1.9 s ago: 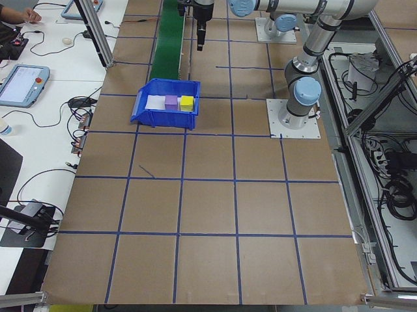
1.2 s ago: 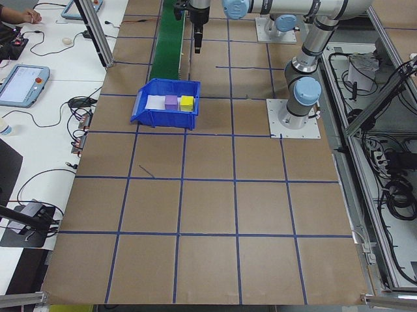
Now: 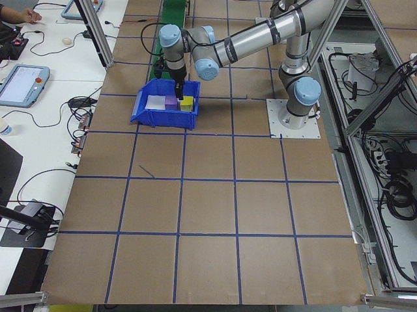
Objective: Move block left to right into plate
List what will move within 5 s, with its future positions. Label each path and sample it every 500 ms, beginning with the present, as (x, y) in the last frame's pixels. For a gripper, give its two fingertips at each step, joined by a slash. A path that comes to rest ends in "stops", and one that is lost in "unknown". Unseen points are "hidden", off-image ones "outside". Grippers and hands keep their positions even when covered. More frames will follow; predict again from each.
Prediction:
yellow block: (187, 103) (187, 103) (187, 103) (187, 103) (182, 89) (177, 74) (173, 65) (170, 63) (168, 62) (168, 60) (168, 58)
black robot gripper: (180, 99)/(179, 92) (182, 107)/(181, 98) (185, 109)/(183, 101) (188, 109)/(186, 102) (183, 93)/(182, 87) (178, 77)/(178, 71) (175, 68)/(174, 62) (172, 67)/(171, 60) (169, 68)/(169, 61) (166, 76)/(166, 68) (164, 84)/(163, 76)

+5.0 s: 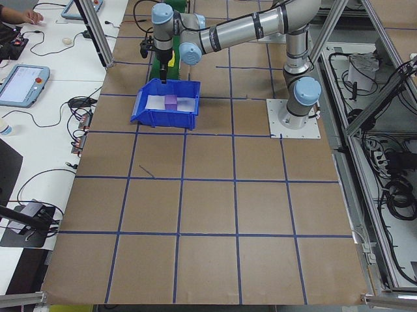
yellow block: (168, 58) hidden hidden hidden (170, 42) hidden hidden hidden hidden hidden hidden
purple block: (171, 103) (171, 103) (171, 103) (171, 103) (170, 101) (168, 89) (168, 76) (169, 62) stops
black robot gripper: (164, 83)/(163, 75) (168, 100)/(168, 91) (170, 106)/(170, 98) (170, 107)/(170, 99) (171, 106)/(170, 99) (169, 93)/(168, 87) (169, 79)/(169, 73) (170, 66)/(169, 60) (170, 64)/(170, 58) stops

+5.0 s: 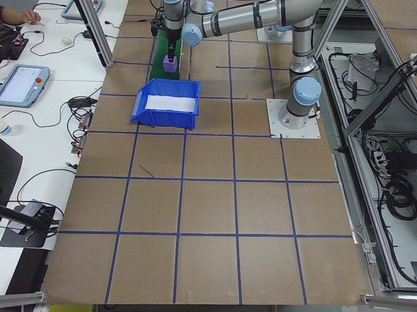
purple block: (170, 64) (171, 60) (171, 56) (171, 52) (172, 49) (173, 45) (173, 41) (173, 38) (174, 34) (174, 31) (175, 27)
black robot gripper: (171, 62)/(171, 55) (181, 61)/(181, 54) (190, 61)/(190, 53) (198, 59)/(198, 52) (197, 57)/(197, 50) (196, 55)/(196, 49) (196, 54)/(196, 47) stops

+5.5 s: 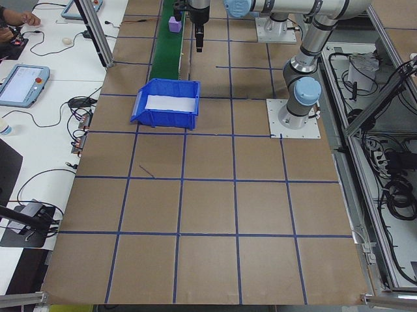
purple block: (175, 24) (175, 21) (176, 18) (176, 16) hidden hidden hidden hidden hidden hidden hidden

